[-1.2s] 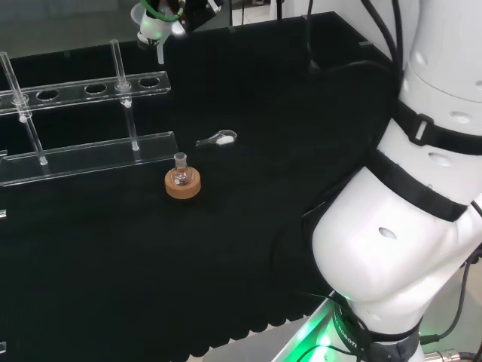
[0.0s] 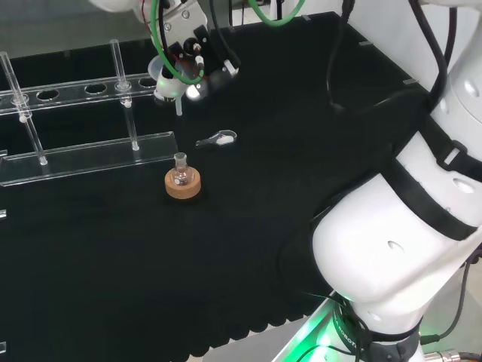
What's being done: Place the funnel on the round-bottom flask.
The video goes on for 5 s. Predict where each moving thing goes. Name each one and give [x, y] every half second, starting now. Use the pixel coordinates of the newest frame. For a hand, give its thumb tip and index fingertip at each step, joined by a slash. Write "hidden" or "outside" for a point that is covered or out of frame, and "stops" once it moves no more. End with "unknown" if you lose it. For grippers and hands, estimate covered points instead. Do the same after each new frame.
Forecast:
translucent plastic funnel: [172, 83] [170, 101] [171, 110] [172, 116] [173, 121] [175, 125] [174, 131] [175, 135] [177, 138] [178, 141] [178, 144]
white robot hand: [161, 100]/[188, 93] [160, 117]/[186, 107] [160, 126]/[185, 115] [162, 131]/[186, 120] [163, 136]/[187, 125] [165, 139]/[188, 128] [164, 143]/[187, 133] [165, 147]/[187, 137] [167, 150]/[189, 140] [168, 154]/[190, 143] [167, 156]/[189, 145]

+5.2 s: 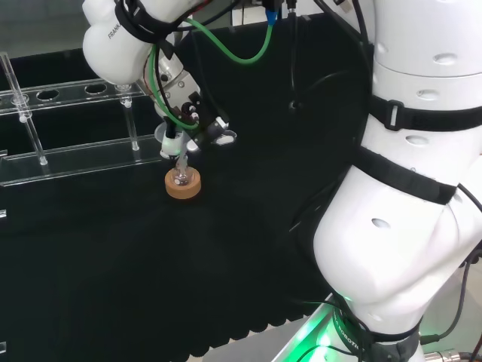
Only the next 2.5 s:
white robot hand: [167, 157]/[189, 146] [168, 158]/[190, 146] [166, 159]/[191, 146] [163, 152]/[196, 141] [159, 144]/[202, 136] [162, 126]/[219, 117]

